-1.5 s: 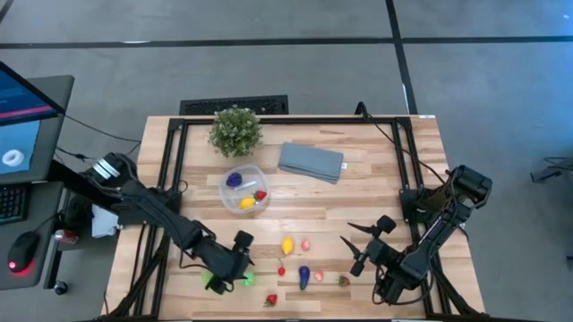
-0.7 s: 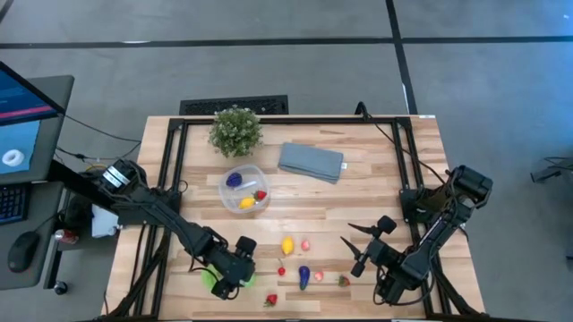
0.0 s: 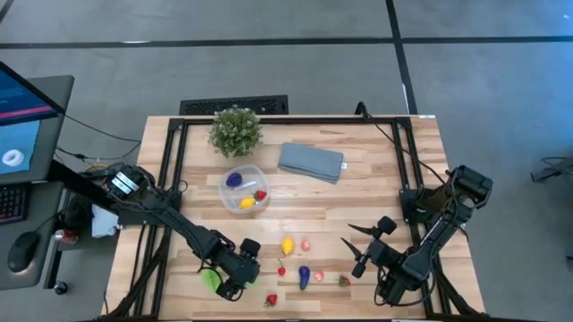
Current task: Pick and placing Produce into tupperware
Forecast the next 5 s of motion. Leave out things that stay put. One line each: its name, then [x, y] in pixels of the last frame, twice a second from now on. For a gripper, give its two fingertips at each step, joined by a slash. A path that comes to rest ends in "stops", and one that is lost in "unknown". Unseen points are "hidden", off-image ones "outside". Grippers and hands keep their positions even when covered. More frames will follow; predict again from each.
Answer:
small green toy watermelon: [248, 279] hidden hidden hidden hidden [253, 241] [247, 212] [244, 197] hidden hidden hidden
robot's left gripper: [256, 269]/[246, 287] [255, 270]/[246, 286] [254, 270]/[246, 284] [255, 267]/[248, 280] [259, 260]/[252, 273] [257, 234]/[252, 248] [250, 202]/[248, 216] [245, 181]/[243, 195] [239, 179]/[238, 193] [236, 185]/[235, 198] [238, 183]/[237, 199]

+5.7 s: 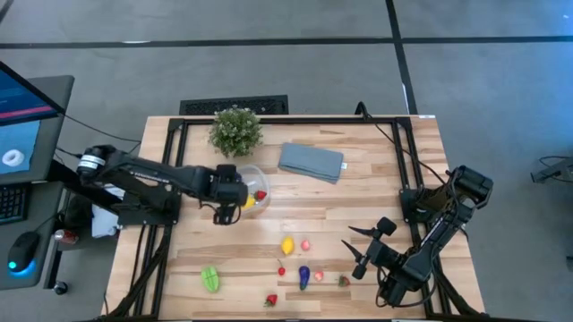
light green toy starfruit: [209, 279] [209, 279] [209, 279] [209, 279] [209, 279] [210, 279] [212, 278] [216, 275] [219, 270] stops
robot's left gripper: [236, 188]/[234, 205] [219, 223]/[217, 242] [215, 249]/[211, 269] [215, 262]/[209, 282] [216, 273]/[206, 292] [217, 275]/[204, 289] [220, 270]/[207, 282] [223, 266]/[211, 277] [225, 261]/[213, 274] stops

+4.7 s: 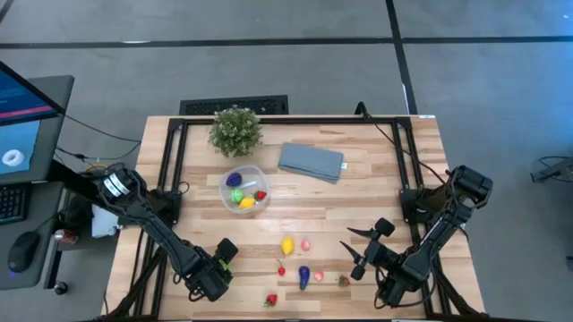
light green toy starfruit: [220, 268] [222, 266] [223, 265] [225, 263] [228, 256] [230, 243] [235, 224] [239, 206] hidden hidden hidden
robot's left gripper: [227, 261]/[216, 273] [227, 260]/[218, 269] [226, 257]/[218, 266] [231, 256]/[223, 266] [232, 241]/[224, 251] [233, 225]/[226, 234] [237, 209]/[230, 218] [238, 192]/[232, 202] [240, 180]/[235, 190] [245, 174]/[242, 185] [251, 172]/[248, 183]

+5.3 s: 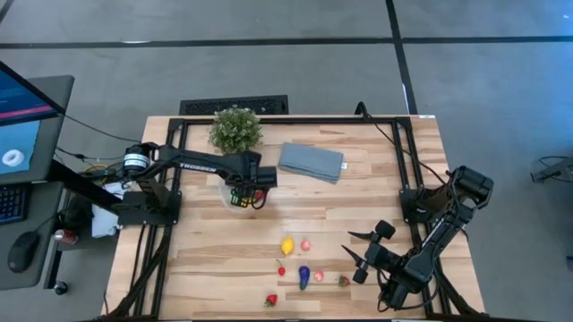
robot's left gripper: [250, 174]/[246, 185] [246, 176]/[243, 188] [246, 176]/[243, 188] [242, 173]/[239, 185] [248, 170]/[246, 183] [255, 204]/[250, 218] [251, 240]/[247, 254] [231, 247]/[235, 260] [241, 236]/[244, 249] [249, 219]/[250, 232] [262, 221]/[261, 234]
robot's right gripper: [342, 245]/[349, 232] [342, 245]/[349, 232] [342, 245]/[349, 232] [342, 245]/[349, 232] [342, 245]/[349, 232] [342, 246]/[349, 232] [343, 243]/[350, 229] [337, 232]/[345, 219] [341, 229]/[347, 216] [343, 221]/[346, 212] [351, 229]/[353, 220]

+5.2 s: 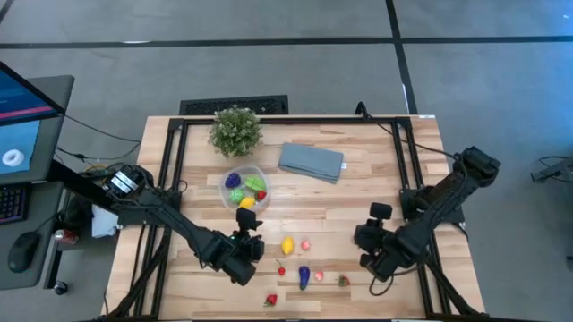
small pink toy peach: hidden [370, 255] [370, 255] [370, 255] [369, 254] [369, 254] [368, 254] [367, 253] [366, 252] [356, 246] [343, 236]
robot's left gripper: [263, 221]/[261, 233] [260, 219]/[260, 231] [261, 216]/[262, 228] [262, 216]/[263, 228] [262, 216]/[263, 228] [262, 216]/[263, 228] [262, 216]/[264, 228] [262, 216]/[264, 228] [261, 212]/[263, 223] [250, 209]/[256, 219] [238, 210]/[245, 221]
robot's right gripper: [358, 233]/[360, 225] [370, 251]/[374, 240] [366, 259]/[371, 249] [367, 259]/[373, 249] [367, 259]/[374, 249] [365, 257]/[371, 249] [366, 257]/[370, 250] [366, 257]/[370, 250] [363, 255]/[367, 249] [354, 248]/[358, 241] [339, 237]/[343, 231]

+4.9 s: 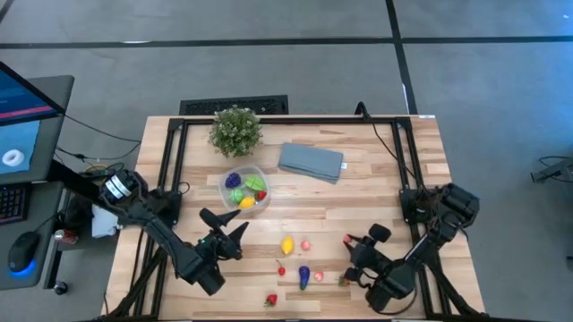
small pink toy peach: [346, 239] [333, 228] [318, 217] [302, 206] [280, 199] [262, 193] [254, 187] [248, 191] stops
robot's left gripper: [241, 210]/[248, 221] [233, 211]/[240, 223] [227, 212]/[235, 224] [221, 218]/[229, 231] [215, 216]/[223, 228] [211, 217]/[219, 229] stops
robot's right gripper: [344, 241]/[348, 234] [331, 229]/[335, 223] [320, 218]/[324, 212] [304, 205]/[307, 199] [278, 201]/[280, 194] [261, 196]/[262, 188] [255, 189]/[255, 181] [245, 194]/[245, 187] [246, 193]/[247, 185] [247, 196]/[247, 185] [247, 204]/[246, 191]

